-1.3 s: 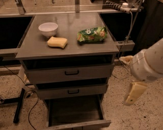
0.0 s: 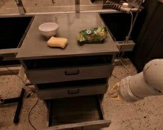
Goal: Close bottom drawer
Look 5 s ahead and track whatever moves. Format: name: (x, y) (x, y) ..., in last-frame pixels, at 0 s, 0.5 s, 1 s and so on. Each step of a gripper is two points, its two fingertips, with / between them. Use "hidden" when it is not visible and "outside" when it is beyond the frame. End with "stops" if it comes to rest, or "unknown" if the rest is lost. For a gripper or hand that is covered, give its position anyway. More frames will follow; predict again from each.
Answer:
robot gripper with yellow fingers: (109, 93)/(110, 97) (107, 99)/(108, 102) (105, 105)/(106, 109) (103, 110)/(103, 112) (102, 112)/(102, 114) (101, 114)/(101, 116) (101, 118)/(101, 120) (100, 121)/(100, 123) (98, 123)/(99, 125) (97, 125)/(97, 127) (95, 128)/(95, 129)

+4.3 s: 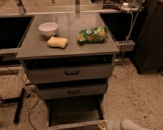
grey drawer with black handle: (76, 113) (76, 113) (76, 113) (76, 113) (76, 112) (76, 112) (76, 109) (75, 104) (74, 102) (74, 101) (74, 100)
robot gripper with yellow fingers: (98, 124)/(98, 126) (96, 127)/(96, 129) (94, 127)/(94, 129) (93, 126)/(93, 128) (93, 126)/(93, 128) (93, 124)/(94, 129) (93, 117)/(93, 129) (92, 112)/(92, 121) (91, 108)/(91, 111) (90, 104)/(90, 106) (90, 105)/(90, 107)

